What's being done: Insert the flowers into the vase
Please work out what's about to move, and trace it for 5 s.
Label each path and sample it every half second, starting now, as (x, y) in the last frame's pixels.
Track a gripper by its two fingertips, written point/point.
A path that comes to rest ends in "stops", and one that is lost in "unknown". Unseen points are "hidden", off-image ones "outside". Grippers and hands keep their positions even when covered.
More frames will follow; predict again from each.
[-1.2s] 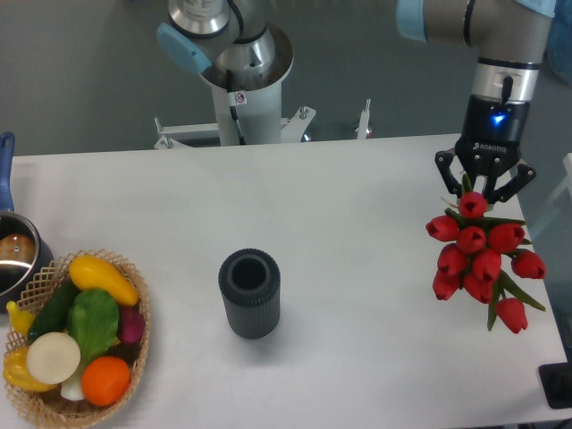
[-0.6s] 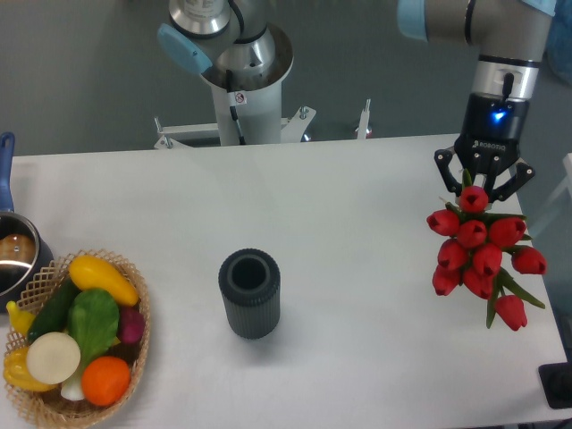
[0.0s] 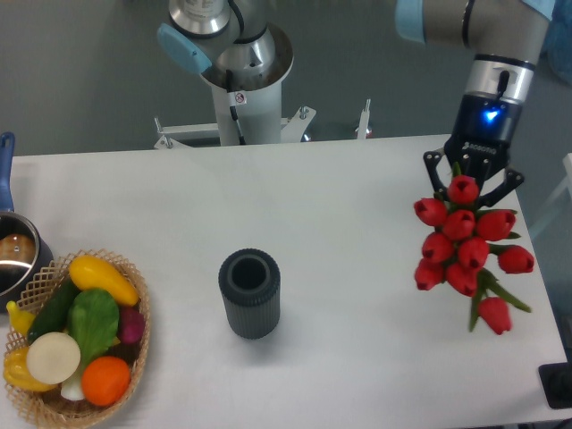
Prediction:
red tulip bouquet: (468, 246) (416, 228) (329, 192) (276, 164) (264, 148) (262, 145) (262, 156) (260, 174) (257, 193) (261, 209) (263, 220)
gripper: (468, 227)/(453, 223) (409, 240)/(394, 233) (341, 233)/(327, 224) (282, 229)/(269, 219) (261, 212)/(251, 203) (259, 213)/(249, 205) (260, 219)/(251, 211) (251, 233)/(242, 225) (251, 244)/(242, 235) (257, 253)/(248, 244) (262, 266)/(254, 257)

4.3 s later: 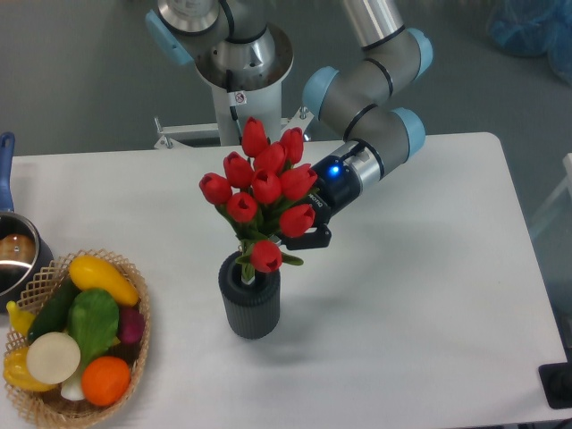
red tulip bouquet: (260, 205) (262, 216) (264, 228) (262, 238) (262, 240) (269, 239) (257, 249) (235, 262) stops
gripper: (254, 251)/(246, 242) (262, 261)/(253, 252) (261, 268)/(253, 260) (261, 272)/(252, 264) (261, 275)/(252, 266) (264, 278)/(251, 265) (271, 282)/(248, 258) (282, 284)/(245, 247) (294, 280)/(255, 243) (332, 263)/(287, 228) (419, 232)/(365, 209)

